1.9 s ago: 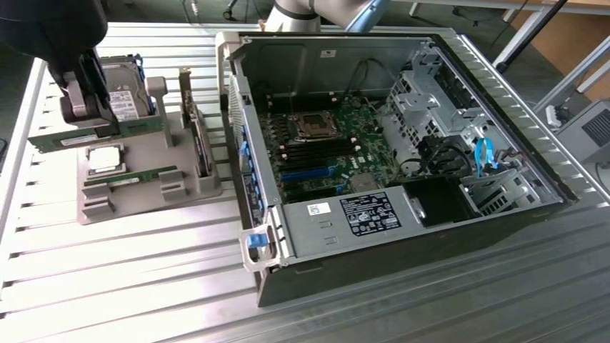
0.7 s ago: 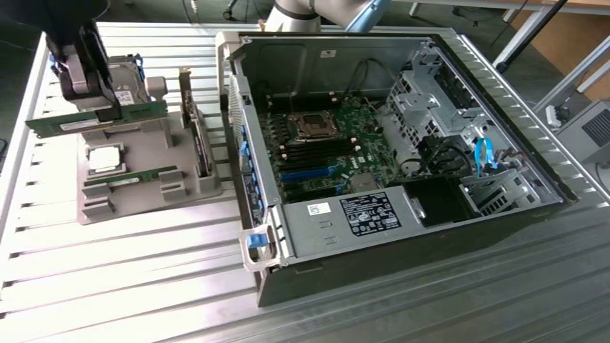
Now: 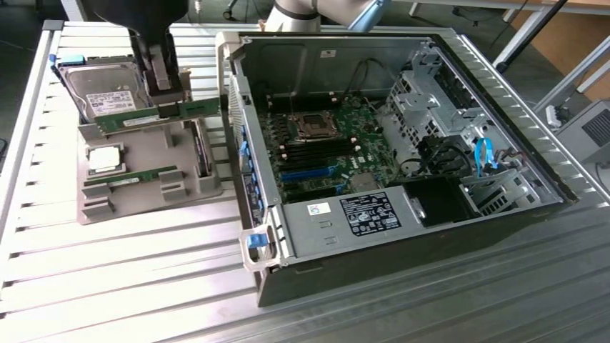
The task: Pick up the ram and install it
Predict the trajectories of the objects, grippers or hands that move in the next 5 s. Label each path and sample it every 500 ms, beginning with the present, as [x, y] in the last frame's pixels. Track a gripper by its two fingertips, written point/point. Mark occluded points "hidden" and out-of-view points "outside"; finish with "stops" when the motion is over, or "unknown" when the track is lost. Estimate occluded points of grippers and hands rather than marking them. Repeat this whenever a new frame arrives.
green RAM stick: [159, 115] [176, 115] [191, 114] [202, 113] [213, 113] [221, 113] [230, 112] [248, 112] [267, 111] [286, 110] [305, 110]
black robot gripper: [170, 115]/[169, 110] [187, 115]/[186, 109] [202, 114]/[201, 108] [214, 113]/[213, 108] [224, 113]/[223, 108] [231, 113]/[230, 107] [239, 112]/[238, 107] [257, 112]/[257, 106] [276, 111]/[275, 106] [294, 110]/[293, 105] [313, 110]/[312, 105]

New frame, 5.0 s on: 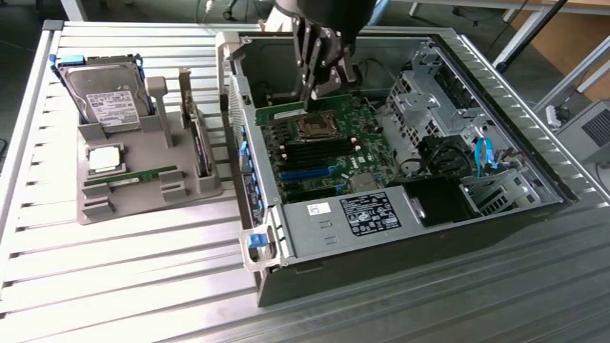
green RAM stick: [305, 110] [318, 109] [341, 107] [356, 106] [369, 104] [374, 100] [375, 96] [373, 93] [373, 93] [370, 98] [366, 103]
black robot gripper: [313, 110]/[312, 105] [327, 108]/[326, 104] [349, 107]/[348, 102] [365, 106]/[364, 101] [378, 104]/[377, 99] [383, 100]/[382, 95] [383, 96]/[382, 91] [381, 93]/[380, 89] [381, 93]/[380, 89] [378, 98]/[377, 93] [374, 104]/[374, 99]

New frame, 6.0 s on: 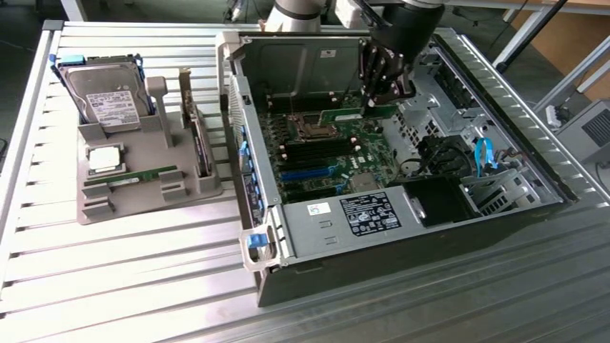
green RAM stick: [358, 114] [353, 120] [349, 127] [347, 131] [344, 135] [340, 138] [336, 138] [332, 139] [330, 140] [328, 142] [326, 145]
black robot gripper: [367, 115]/[366, 111] [362, 121]/[361, 117] [356, 128]/[356, 123] [355, 131]/[354, 127] [352, 135]/[351, 131] [347, 138]/[346, 133] [342, 138]/[341, 133] [337, 139]/[336, 134] [335, 140]/[334, 136] [334, 142]/[333, 138] [333, 145]/[332, 140]

